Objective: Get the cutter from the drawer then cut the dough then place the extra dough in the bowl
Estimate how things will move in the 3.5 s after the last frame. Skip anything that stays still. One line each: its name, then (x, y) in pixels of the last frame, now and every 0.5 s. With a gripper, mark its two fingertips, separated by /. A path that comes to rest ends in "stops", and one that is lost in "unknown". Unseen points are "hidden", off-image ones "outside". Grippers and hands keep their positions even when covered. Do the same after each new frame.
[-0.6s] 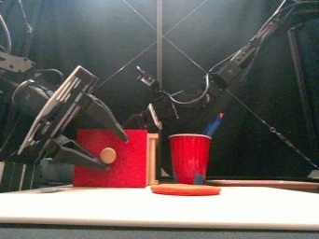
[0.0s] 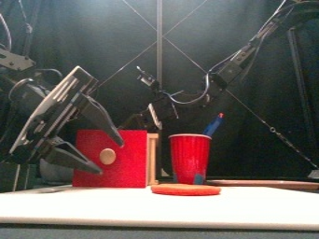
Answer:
left gripper: (123, 146)/(102, 173) (114, 112)/(102, 137) (105, 79)/(101, 101) (97, 45)/(101, 65) (95, 48)/(100, 67) (93, 51)/(99, 69) (92, 53)/(98, 70) (91, 57)/(96, 73)
right gripper: (115, 137)/(113, 135) (118, 129)/(115, 126) (120, 121)/(118, 118) (123, 113)/(120, 110) (125, 125)/(120, 122) (126, 137)/(121, 134) (128, 149)/(121, 146) (163, 97)/(159, 95)

